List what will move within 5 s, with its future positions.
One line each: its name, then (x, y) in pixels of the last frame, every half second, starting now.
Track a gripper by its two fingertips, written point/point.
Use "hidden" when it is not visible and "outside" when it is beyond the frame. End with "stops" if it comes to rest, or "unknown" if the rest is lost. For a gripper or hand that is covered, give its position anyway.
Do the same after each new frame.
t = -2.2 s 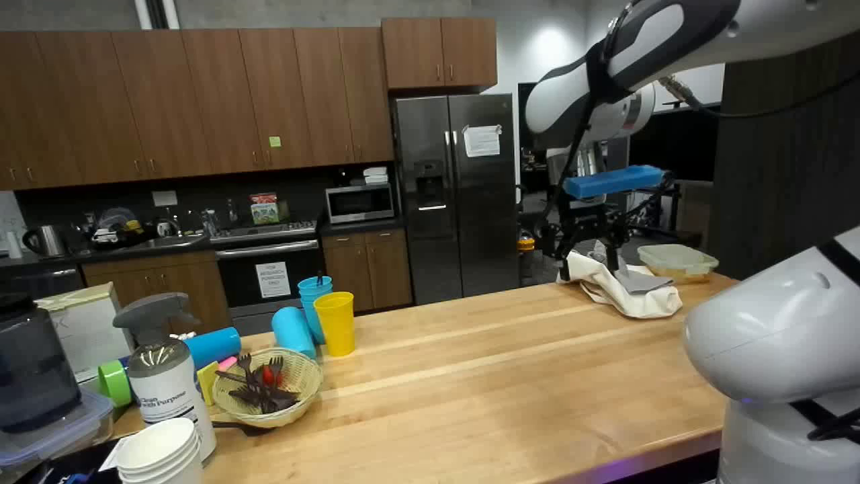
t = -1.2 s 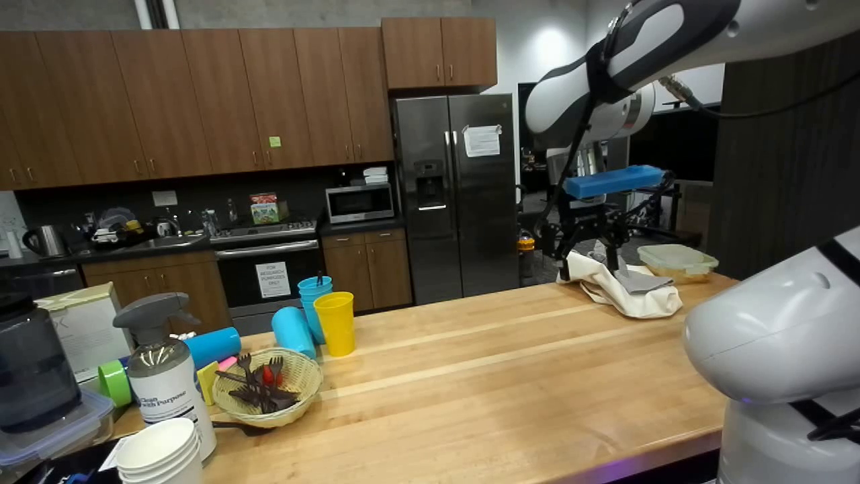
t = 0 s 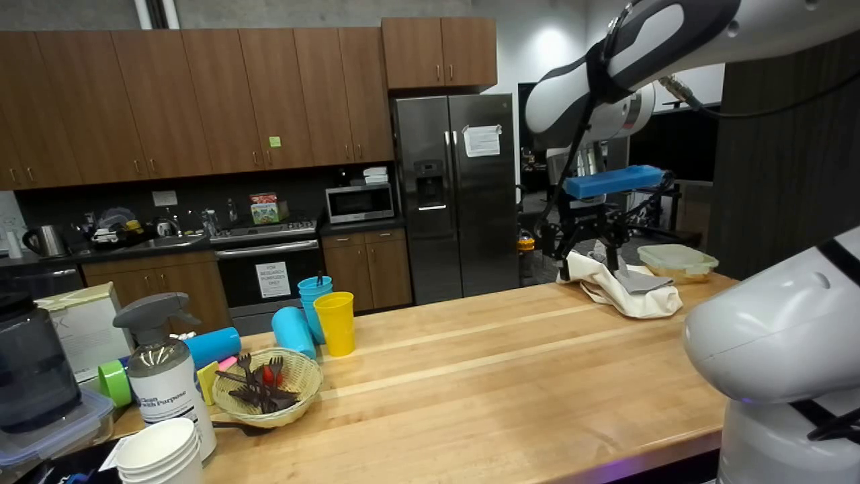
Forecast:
gripper: (611, 271)/(568, 281) (611, 271)/(568, 281) (611, 271)/(568, 281) (610, 269)/(567, 278) (613, 260)/(568, 265) (608, 266)/(567, 265) (617, 263)/(580, 268) (624, 263)/(588, 270) (622, 272)/(587, 278) (624, 273)/(589, 279) (610, 285)/(587, 288)

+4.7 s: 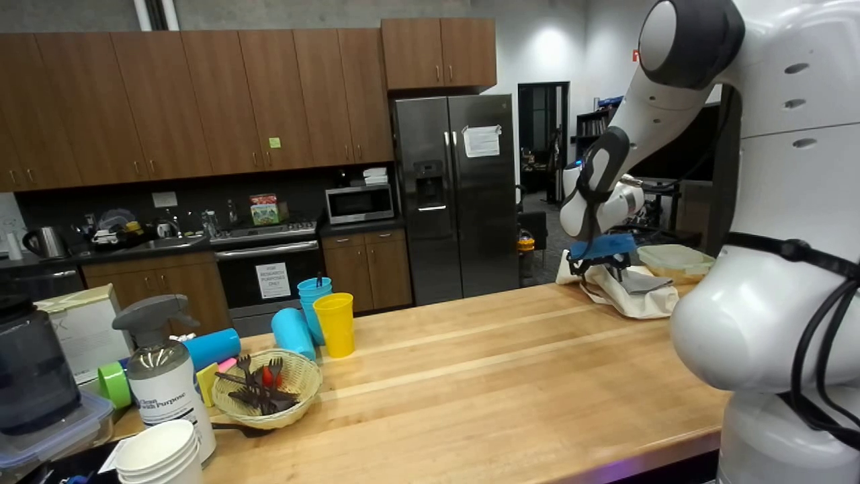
gripper: (620, 279)/(587, 283) (604, 287)/(591, 288) (599, 286)/(597, 286) (609, 277)/(607, 277) (612, 268)/(610, 268) stops

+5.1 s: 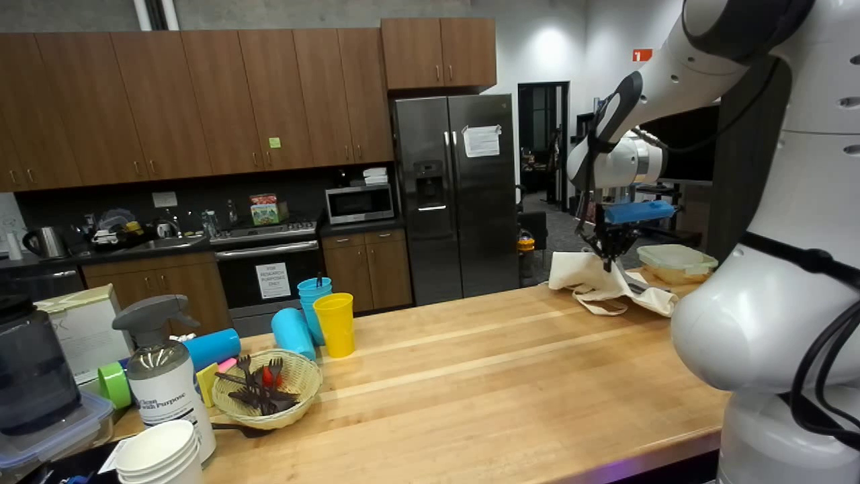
cream canvas tote bag: (609, 284) (609, 284) (607, 284) (603, 285) (578, 279) (535, 279) (504, 290) (495, 298) (495, 307) (506, 316) (519, 310)
gray cloth: (632, 280) (632, 280) (630, 280) (628, 281) (611, 276) (583, 259) hidden hidden hidden hidden hidden
gripper: (610, 270)/(609, 270) (610, 270)/(609, 270) (610, 270)/(609, 270) (604, 270)/(602, 270) (581, 253)/(579, 253) (539, 238)/(538, 238) (522, 247)/(521, 247) (512, 257)/(511, 258) (512, 279)/(511, 280) (534, 296)/(532, 296) (546, 286)/(545, 287)

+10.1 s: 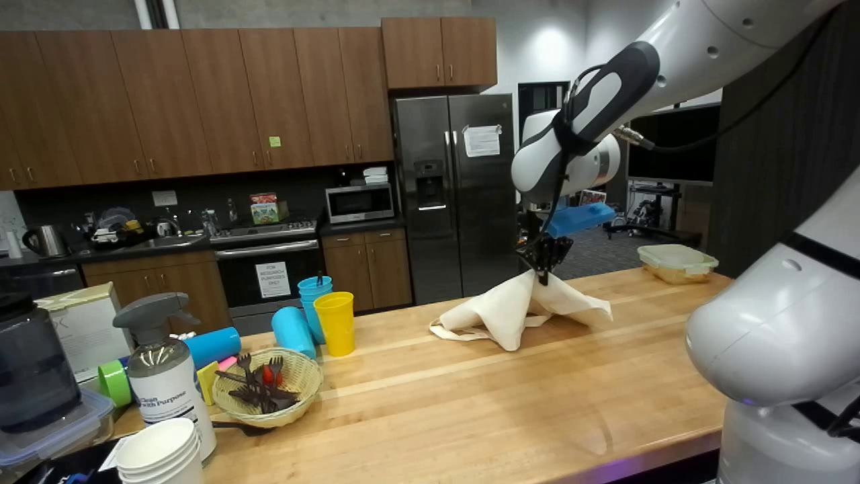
cream canvas tote bag: (519, 308) (519, 308) (519, 308) (520, 310) (522, 313) (526, 316) (533, 318) (543, 321) stops
gripper: (545, 284)/(544, 284) (545, 284)/(544, 284) (546, 285)/(544, 285) (547, 287)/(545, 288) (554, 296)/(553, 296) (560, 305)/(559, 306) (567, 315)/(565, 315) (581, 333)/(579, 334) stops

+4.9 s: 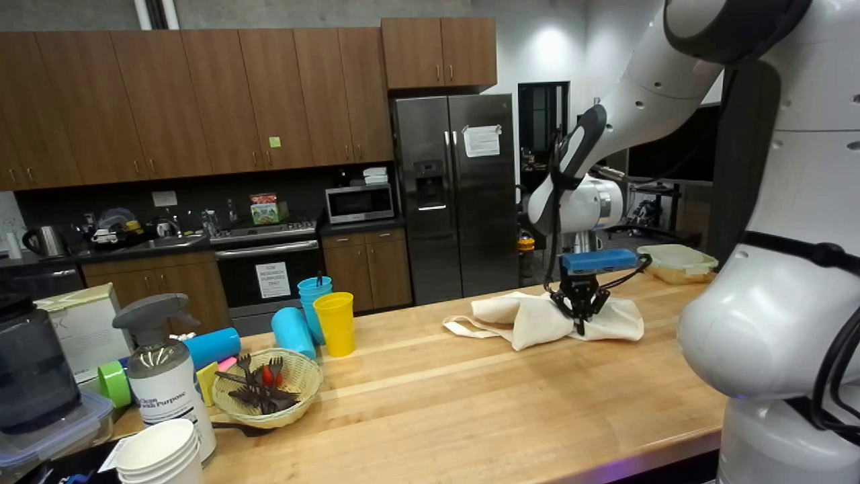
cream canvas tote bag: (547, 320) (539, 316) (531, 313) (522, 308) (521, 303) (520, 298) (520, 297) (520, 297) (523, 301) (526, 304) (528, 307)
gripper: (584, 334)/(583, 334) (575, 327)/(574, 327) (566, 320)/(564, 320) (556, 305)/(555, 305) (545, 286)/(544, 286) (540, 273)/(539, 273) (540, 269)/(539, 269) (540, 271)/(539, 271) (544, 276)/(543, 276) (553, 283)/(552, 284) (562, 295)/(560, 295)

